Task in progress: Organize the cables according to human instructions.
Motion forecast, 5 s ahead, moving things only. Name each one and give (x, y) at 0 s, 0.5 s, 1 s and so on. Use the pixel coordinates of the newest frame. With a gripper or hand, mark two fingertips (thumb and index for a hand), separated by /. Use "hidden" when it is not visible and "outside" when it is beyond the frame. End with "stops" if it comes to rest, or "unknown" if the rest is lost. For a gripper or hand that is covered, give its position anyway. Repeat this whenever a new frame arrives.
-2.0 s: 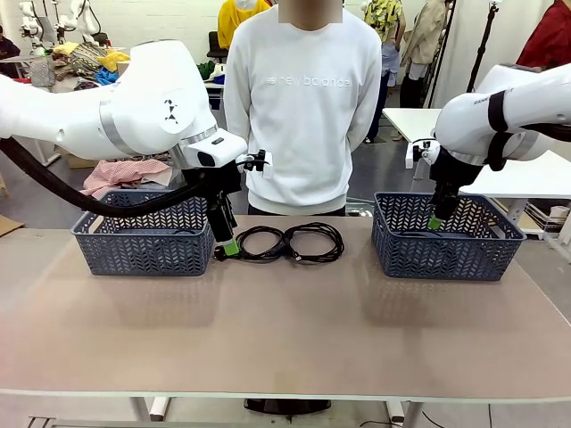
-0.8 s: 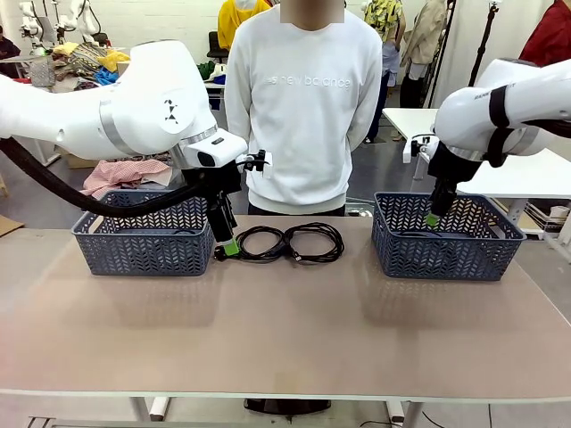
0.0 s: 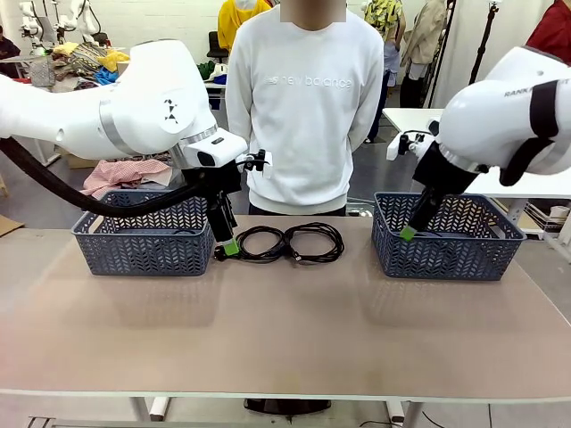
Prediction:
hand on the left: outside outside (244, 202)/(238, 207) outside (173, 192)/(160, 215) (174, 192)/(162, 215) (173, 190)/(162, 213) (170, 187)/(160, 208) (165, 184)/(155, 206) stops
robot's left gripper: (233, 251)/(234, 227) (233, 251)/(234, 227) (233, 251)/(234, 227) (233, 251)/(234, 227) (233, 251)/(234, 227) (233, 251)/(234, 227) (233, 251)/(234, 227) (235, 248)/(237, 224) (254, 231)/(259, 208) (258, 237)/(261, 215) (261, 240)/(264, 219)
robot's right gripper: (418, 215)/(406, 235) (402, 238)/(391, 261) stops

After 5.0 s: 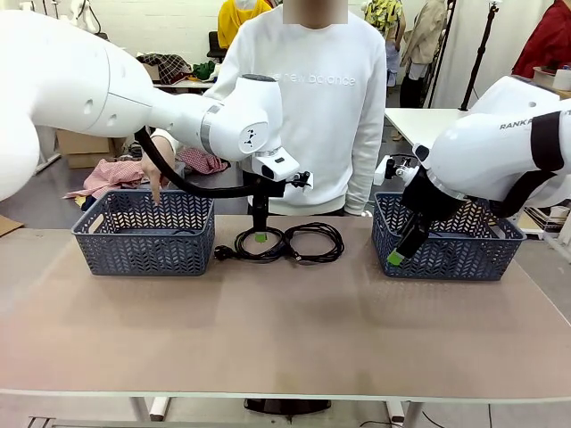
coiled black power cord with plug: (252, 244) (252, 244) (252, 244) (252, 244) (252, 244) (252, 244) (252, 244) (252, 245) (254, 229) (257, 210) (244, 184)
hand on the left: (165, 185)/(156, 205) (166, 184)/(157, 205) (168, 183)/(159, 205) (170, 184)/(161, 206) (170, 185)/(162, 207) (170, 185)/(163, 208) (170, 185)/(163, 208) (170, 185)/(163, 206) (194, 178)/(190, 194) (225, 169)/(223, 180) outside
robot's left gripper: (261, 240)/(264, 219) (261, 241)/(263, 219) (257, 252)/(259, 231) (257, 262)/(258, 240) (256, 268)/(257, 246) (257, 267)/(258, 252) (257, 263)/(257, 258) (257, 261)/(258, 257) (258, 250)/(258, 246) (262, 223)/(262, 219) (246, 196)/(247, 192)

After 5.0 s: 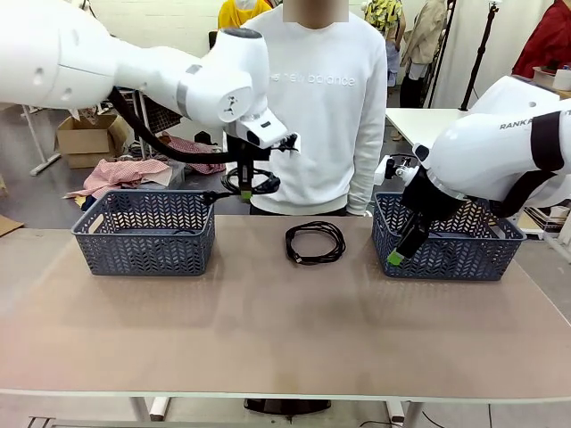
coiled black power cord with plug: (244, 184) (204, 172) (171, 187) (173, 202) (171, 208) (171, 234) stops
hand on the left: outside (251, 185)/(249, 193) outside (246, 207)/(244, 215) (239, 212)/(235, 220) (236, 212)/(232, 220) (239, 214)/(235, 222) stops
robot's left gripper: (246, 196)/(247, 192) (206, 184)/(206, 180) (176, 197)/(176, 193) (177, 212)/(177, 208) (176, 219)/(176, 212) (172, 222)/(172, 204) (171, 223)/(170, 200) (171, 222)/(170, 199) (172, 222)/(171, 200) (185, 221)/(183, 198) (208, 239)/(206, 213)

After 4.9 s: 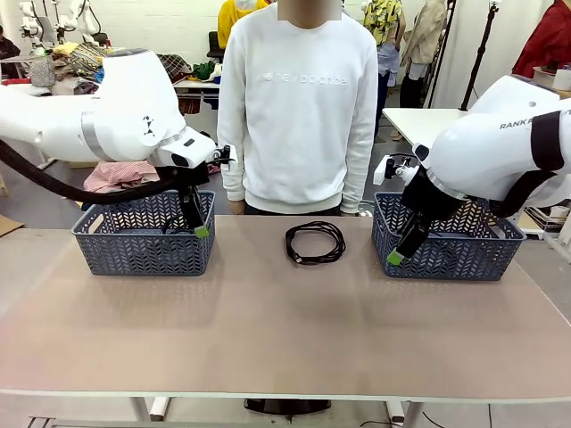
hand on the left: (243, 213)/(238, 221) (243, 213)/(239, 221) (242, 205)/(236, 213) (236, 173)/(225, 186) outside outside outside outside (166, 181)/(156, 203) stops
robot's left gripper: (204, 235)/(201, 210) (216, 254)/(214, 227) (220, 269)/(217, 240) (220, 269)/(218, 240) (220, 269)/(218, 240) (220, 269)/(218, 240) (220, 269)/(218, 240) (229, 264)/(224, 237) (273, 241)/(255, 220) (297, 230)/(272, 214) (300, 229)/(275, 212)

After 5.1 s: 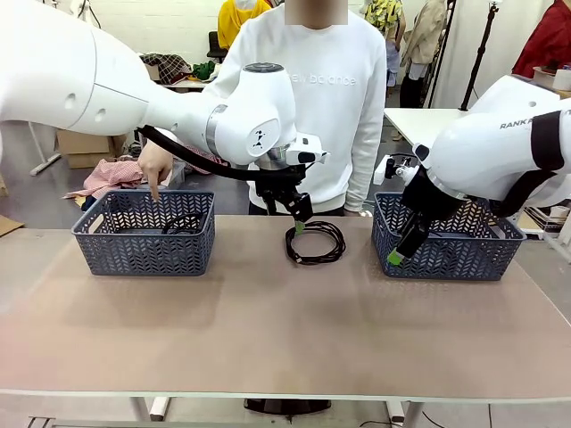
robot's left gripper: (300, 229)/(275, 212) (301, 233)/(274, 219) (312, 240)/(279, 233) (312, 240)/(278, 236) (313, 241)/(279, 237) (312, 240)/(279, 236) (309, 247)/(276, 244) (305, 251)/(273, 249) (308, 251)/(275, 251) (305, 251)/(277, 251) (297, 253)/(283, 253)

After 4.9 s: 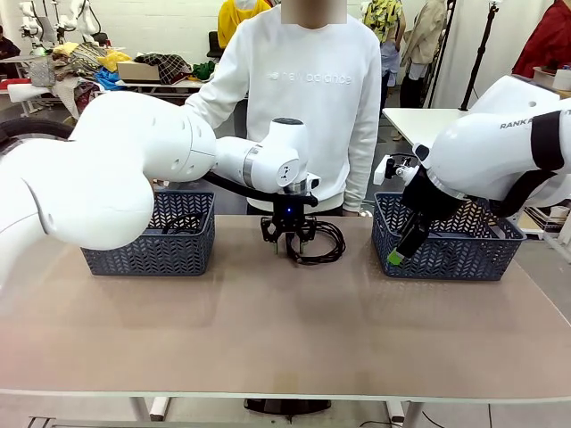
coiled black USB cable: (315, 243) (316, 243) (317, 242) (317, 239) (289, 217) (239, 186) (199, 181) (177, 190) (173, 207) (163, 229) (163, 231)
hand on the left: (165, 183)/(157, 201) (164, 182)/(156, 201) (163, 182)/(156, 201) outside (243, 190)/(237, 195) outside outside outside outside outside outside
robot's left gripper: (299, 253)/(282, 253) (292, 252)/(290, 252) (292, 251)/(289, 251) (292, 237)/(290, 237) (268, 204)/(265, 205) (220, 171)/(217, 171) (174, 165)/(172, 166) (149, 177)/(146, 178) (150, 192)/(147, 192) (154, 191)/(136, 195) (159, 186)/(123, 193)

